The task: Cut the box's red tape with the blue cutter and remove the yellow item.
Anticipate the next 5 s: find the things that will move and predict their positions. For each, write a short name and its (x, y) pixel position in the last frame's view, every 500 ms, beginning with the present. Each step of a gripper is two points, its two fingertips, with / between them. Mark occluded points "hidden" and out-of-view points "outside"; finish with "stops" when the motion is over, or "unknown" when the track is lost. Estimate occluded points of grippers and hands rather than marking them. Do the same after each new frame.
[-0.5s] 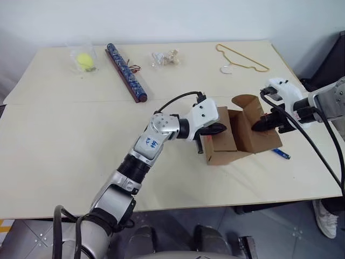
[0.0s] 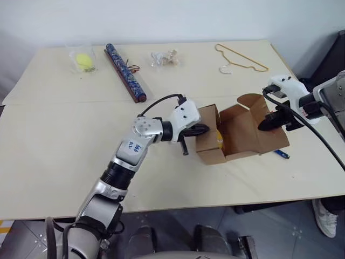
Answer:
brown cardboard box: (238, 133) (233, 135) (229, 136) (228, 138) (228, 138) (228, 139) (228, 139) (226, 140) (223, 139) (220, 138) (218, 138)
yellow plush toy: (215, 140) (211, 142) (206, 143) (203, 147) (203, 147) (204, 147) (208, 141) (220, 125) (199, 111) (135, 132) (97, 144)
left gripper: (209, 127)/(209, 129) (199, 132)/(200, 135) (190, 136)/(191, 140) (182, 136)/(186, 146) (187, 132)/(191, 148) (191, 128)/(195, 151) (206, 126)/(209, 146) (223, 112)/(226, 123) (200, 97)/(207, 106) (134, 117)/(144, 131) (87, 126)/(102, 144)
right gripper: (258, 128)/(259, 129) (253, 131)/(255, 132) (248, 134)/(250, 135) (248, 134)/(249, 139) (256, 128)/(255, 144) (265, 122)/(261, 150) (271, 123)/(266, 154) (275, 126)/(266, 156) (264, 127)/(255, 157) (234, 129)/(230, 161) (218, 128)/(216, 162)

